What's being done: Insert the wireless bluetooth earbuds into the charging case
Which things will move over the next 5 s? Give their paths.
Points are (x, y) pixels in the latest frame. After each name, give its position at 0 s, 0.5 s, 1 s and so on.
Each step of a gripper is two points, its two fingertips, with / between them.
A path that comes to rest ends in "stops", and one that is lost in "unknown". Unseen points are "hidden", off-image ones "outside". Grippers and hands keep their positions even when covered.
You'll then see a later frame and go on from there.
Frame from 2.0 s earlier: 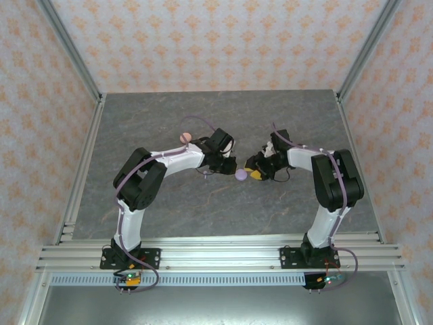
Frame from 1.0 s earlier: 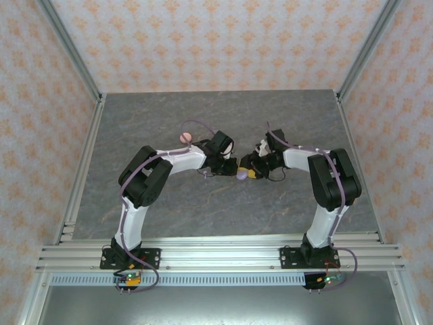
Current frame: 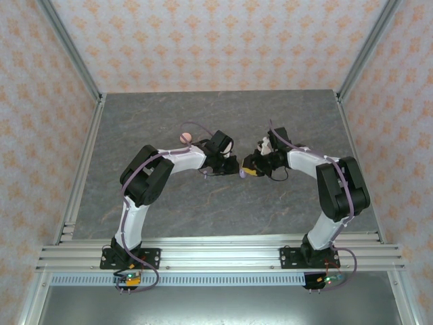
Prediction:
purple charging case: (242, 173) (244, 173) (241, 173) (238, 173) (235, 173) (235, 173) (235, 174) (235, 179) (237, 183) stops
robot's left gripper: (236, 172)/(238, 172) (235, 172)/(239, 171) (235, 171)/(235, 171) (230, 171)/(230, 171) (222, 173)/(223, 173) (229, 159)/(230, 159) (232, 162)/(235, 162) (229, 171)/(231, 171) (227, 178)/(229, 178) (223, 170)/(229, 170) (226, 173)/(234, 173)
robot's right gripper: (242, 168)/(245, 171) (243, 168)/(246, 171) (240, 168)/(244, 170) (236, 168)/(240, 170) (236, 168)/(240, 170) (244, 173)/(246, 174) (243, 181)/(243, 182) (242, 177)/(243, 177) (245, 173)/(245, 173) (250, 171)/(255, 173) (244, 180)/(249, 184)

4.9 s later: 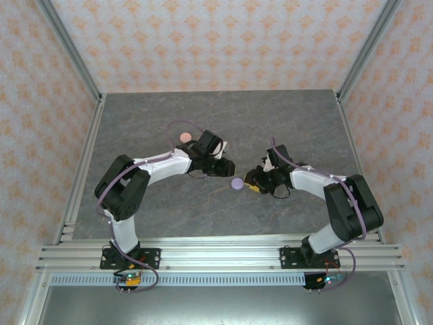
purple charging case: (237, 183) (237, 183) (237, 183) (236, 183) (236, 183) (237, 183) (238, 182) (238, 180) (236, 159) (235, 154) (234, 152)
robot's left gripper: (226, 172)/(233, 172) (227, 177)/(234, 177) (228, 181)/(235, 181) (231, 183)/(238, 182) (233, 182)/(239, 180) (233, 181)/(239, 179) (235, 179)/(238, 178) (234, 181)/(236, 180) (230, 156)/(233, 155) (230, 153)/(232, 153) (230, 152)/(232, 151)
robot's right gripper: (245, 182)/(250, 186) (241, 181)/(246, 185) (241, 182)/(244, 185) (241, 182)/(243, 184) (241, 182)/(244, 184) (241, 181)/(244, 183) (243, 180)/(245, 182) (246, 172)/(250, 176) (245, 153)/(250, 156) (240, 152)/(244, 154) (237, 152)/(240, 153)

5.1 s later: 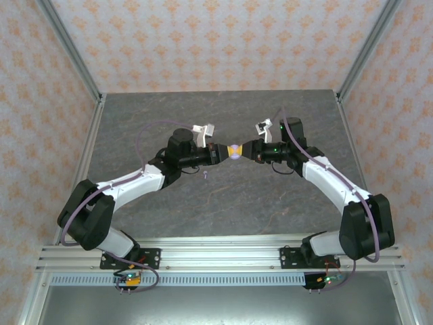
robot's left gripper: (230, 151)/(232, 151) (226, 152)/(233, 152) (225, 151)/(230, 153) (227, 152)/(231, 154) (229, 153)/(232, 155) (230, 153)/(232, 154) (230, 153)/(232, 154) (231, 157)/(232, 160) (232, 155)/(233, 159) (233, 158)/(235, 161) (234, 161)/(236, 164)

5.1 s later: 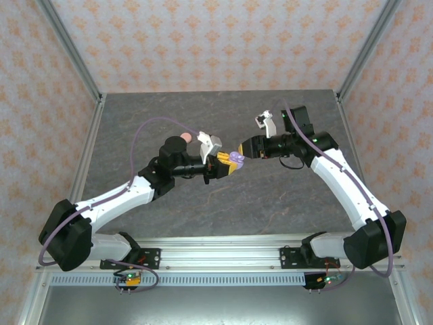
purple charging case: (236, 160) (232, 160) (221, 157) (215, 155) (213, 154) (212, 155) (212, 156) stops
robot's left gripper: (234, 161)/(236, 165) (231, 163)/(233, 166) (220, 158)/(221, 161) (213, 156)/(215, 159) (211, 155)/(214, 158) (211, 157)/(214, 160) (211, 158)/(214, 160) stops
robot's right gripper: (240, 150)/(247, 150) (248, 143)/(258, 144) (244, 145)/(253, 147) (222, 148)/(229, 149) (212, 153)/(219, 153) (214, 155)/(221, 154) (217, 158)/(221, 157) (229, 165)/(231, 164) (238, 168)/(245, 166) (233, 165)/(239, 164) (235, 172)/(236, 172)

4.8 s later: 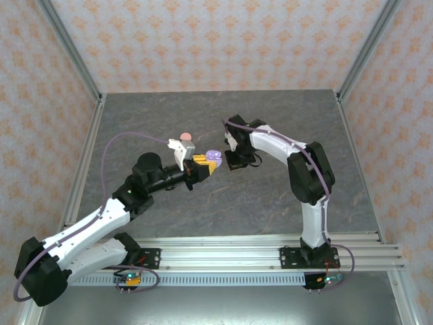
robot's right gripper: (233, 169)/(234, 169) (239, 171)/(240, 171) (245, 165)/(245, 165) (239, 160)/(248, 160) (240, 161)/(247, 162) (243, 159)/(247, 159) (242, 163)/(247, 162) (243, 165)/(248, 164) (242, 164)/(247, 163) (243, 165)/(246, 165) (248, 164)/(251, 165)

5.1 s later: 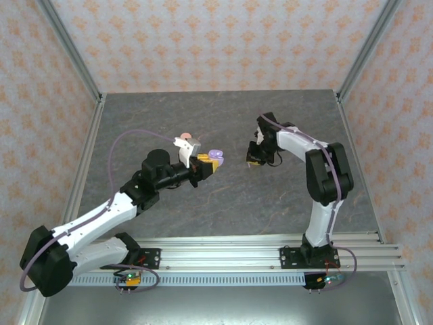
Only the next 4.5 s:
purple charging case: (216, 158) (220, 152) (225, 147) (228, 144) (229, 143) (230, 143) (229, 143) (225, 144) (222, 144) (220, 145)
purple earbud: (249, 165) (245, 149) (241, 138) (232, 138) (232, 138) (231, 139) (230, 140) (227, 141) (224, 142) (222, 142)
robot's left gripper: (214, 159)/(217, 162) (220, 155)/(223, 157) (224, 150)/(226, 151) (227, 145)/(229, 147) (229, 144)/(231, 146) (230, 144)/(232, 146) (229, 143)/(231, 145) (229, 143)/(231, 145) (226, 145)/(229, 147) (211, 150)/(214, 152)
robot's right gripper: (249, 162)/(251, 163) (245, 140)/(247, 141) (240, 132)/(242, 133) (233, 132)/(235, 133) (232, 132)/(235, 133) (231, 134)/(234, 135) (232, 136)/(235, 136) (231, 137)/(236, 138) (239, 135)/(249, 136) (243, 149)/(253, 151)

